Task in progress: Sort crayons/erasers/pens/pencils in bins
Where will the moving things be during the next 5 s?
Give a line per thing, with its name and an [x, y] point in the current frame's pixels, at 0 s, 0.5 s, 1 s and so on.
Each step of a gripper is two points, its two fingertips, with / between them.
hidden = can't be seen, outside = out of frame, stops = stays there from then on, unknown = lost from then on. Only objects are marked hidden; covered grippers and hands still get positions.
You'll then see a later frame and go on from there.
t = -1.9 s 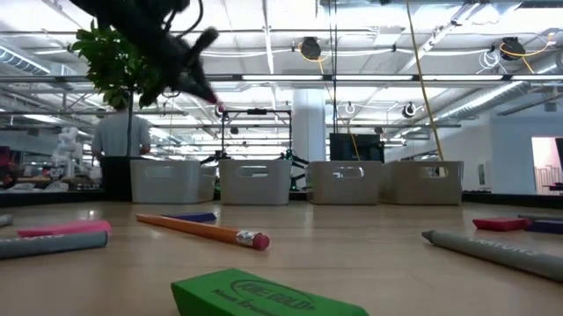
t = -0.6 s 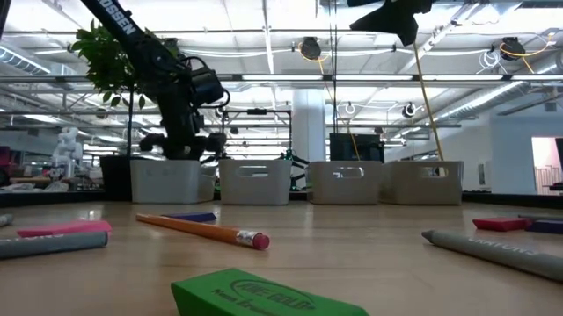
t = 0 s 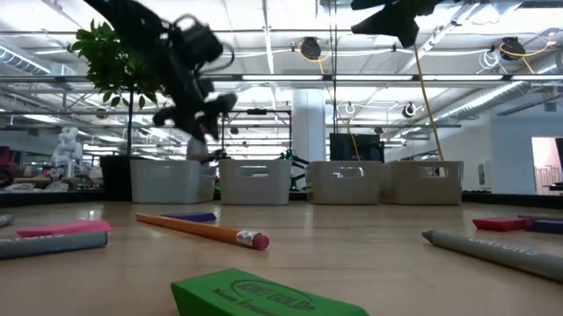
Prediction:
red eraser: [501, 224] [501, 224] [501, 224] [501, 224] [500, 224] [499, 224] [489, 218] [435, 177] [344, 98] [268, 88] [218, 90]
robot's left gripper: [209, 141]/[220, 139] [288, 52]/[297, 44] [388, 33]/[402, 19] [486, 119]/[551, 97] [462, 217]/[522, 222] [459, 239]/[488, 246] [464, 234]/[477, 237] [416, 177]/[425, 179] [335, 87]/[340, 88] [259, 85]/[262, 86] [208, 76]/[211, 78]
robot's right gripper: [351, 8]/[352, 30] [372, 10]/[371, 28] [477, 55]/[459, 69] [499, 59]/[475, 72] [495, 57]/[475, 72] [494, 57]/[474, 72] [489, 57]/[471, 71] [489, 56]/[471, 71] [481, 47]/[462, 62] [477, 40]/[457, 56] [449, 49]/[442, 63]

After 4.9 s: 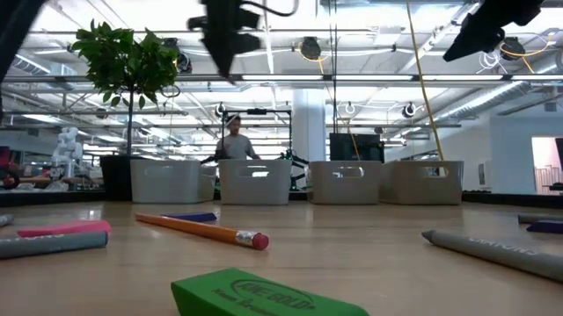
red eraser: [230, 81] [172, 125] [166, 169] hidden hidden hidden hidden hidden hidden hidden hidden
dark blue eraser: [551, 226] [551, 226] [551, 226] [551, 226] [551, 226] [551, 226] [551, 226] [551, 226] [550, 226] [484, 161] [419, 96]
robot's left gripper: [221, 73]/[225, 75] [166, 120]/[171, 121] [164, 167]/[169, 168] [170, 183]/[180, 185] [174, 150]/[187, 151] [201, 96]/[210, 91] [220, 44]/[225, 21] [247, 37]/[258, 7] [270, 26]/outside [254, 37]/outside [331, 94]/[355, 33]
robot's right gripper: [456, 44]/[446, 59] [394, 73]/[397, 88] [362, 75]/[366, 99] [460, 102]/[453, 130] [546, 117]/[522, 130] [511, 146]/[522, 155] [550, 190]/[561, 189] outside outside [532, 167]/[530, 169] [436, 94]/[433, 97]

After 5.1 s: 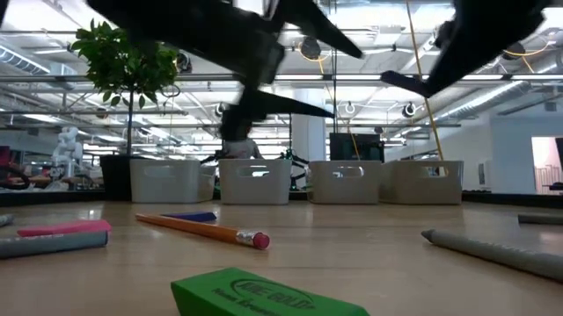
dark blue eraser: [406, 83] [391, 81] [393, 84] [343, 105] [248, 93] [194, 113] [174, 161] hidden hidden hidden hidden
robot's left gripper: [339, 113]/[364, 55] [402, 89]/[420, 49] [397, 92]/[399, 88] [367, 108]/[369, 106] [240, 76]/[242, 75] [196, 113]/[197, 114] [176, 173]/[181, 175] [185, 149]/[200, 150] [265, 70]/[280, 57] [255, 71]/[279, 39] [205, 183]/[228, 180]
robot's right gripper: [426, 93]/[424, 96] [413, 91]/[412, 93] [414, 92]/[412, 95] [444, 40]/[433, 61] [428, 29]/[422, 61] [419, 55]/[411, 85] [401, 89]/[401, 107] [410, 93]/[411, 108] [485, 58]/[461, 91] outside/[536, 90] [558, 77]/[507, 99]

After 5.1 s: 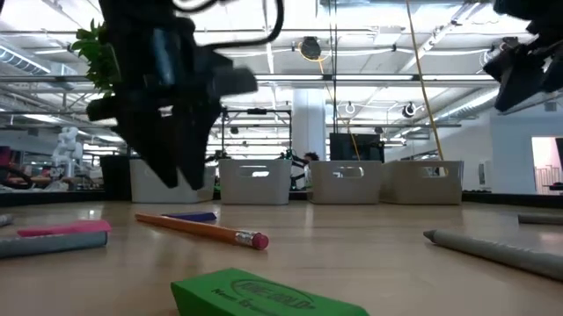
blue eraser: [189, 217] [189, 217] [188, 216] [184, 213] [205, 157] [202, 133] [177, 159] hidden hidden hidden hidden
robot's left gripper: [176, 186]/[198, 188] [181, 194]/[213, 194] [183, 227]/[205, 230] [188, 225]/[199, 227] [215, 149]/[223, 149] [205, 126]/[211, 126] [175, 162]/[180, 164] [173, 184]/[179, 185] [172, 179]/[185, 181] [198, 113]/[207, 109] [143, 101]/[146, 84]
robot's right gripper: [545, 88]/[501, 107] [522, 115]/[499, 134] [544, 115]/[515, 138] [549, 115]/[516, 138] [504, 121]/[490, 141] [439, 122]/[434, 135] [397, 101]/[398, 117] [396, 100]/[398, 116] [399, 99]/[399, 117] [417, 98]/[412, 116] [449, 25]/[427, 59]

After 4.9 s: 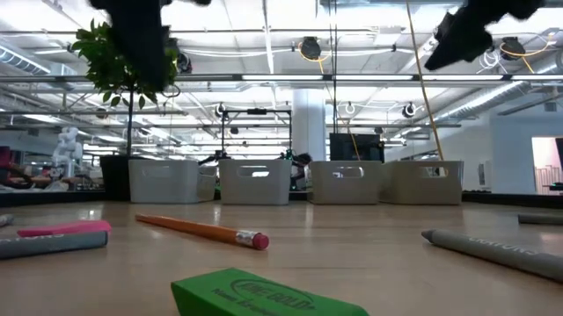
pink eraser: [65, 230] [65, 230] [65, 230] [62, 230] [83, 199] [136, 132] [165, 96] hidden hidden hidden hidden
robot's left gripper: [160, 94]/[159, 78] [80, 137]/[114, 128] [66, 225]/[113, 228] [31, 251]/[82, 252] [51, 239]/[70, 240] [129, 106]/[140, 107] [172, 105]/[179, 107] [182, 150]/[187, 152] [178, 182]/[184, 184] [172, 180]/[183, 183] [191, 116]/[209, 113]
robot's right gripper: [449, 41]/[429, 69] [455, 24]/[429, 64] [461, 22]/[435, 66] [476, 17]/[446, 66] [476, 17]/[446, 66] [476, 17]/[445, 66] [475, 19]/[444, 66] [494, 37]/[465, 75] [506, 43]/[478, 80] [510, 33]/[481, 74] [506, 35]/[477, 76]

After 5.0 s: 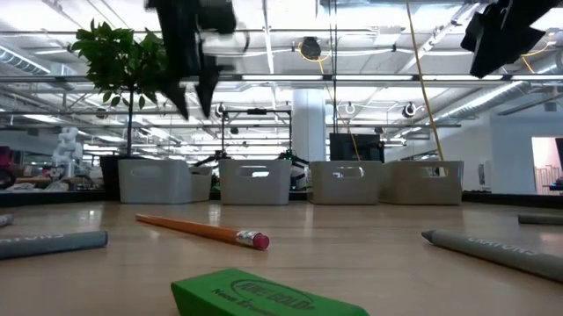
green eraser: [264, 300] [264, 300] [264, 300] [264, 300] [263, 301] [259, 306] [275, 240] [262, 61] [212, 67] [179, 86] [146, 106]
robot's left gripper: [188, 120]/[207, 119] [215, 4]/outside outside [302, 193]/[193, 204] outside outside [286, 228]/[262, 238] [271, 63]/[270, 58] [214, 69]/[218, 68] [180, 77]/[187, 78] [143, 108]/[151, 110]
robot's right gripper: [506, 32]/[477, 74] outside/[497, 72] outside/[489, 7] outside/[520, 17] outside/[518, 18] outside/[517, 18] outside/[493, 23] outside/[455, 42] [408, 13]/[388, 38] [383, 40]/[375, 47] [400, 60]/[391, 66]

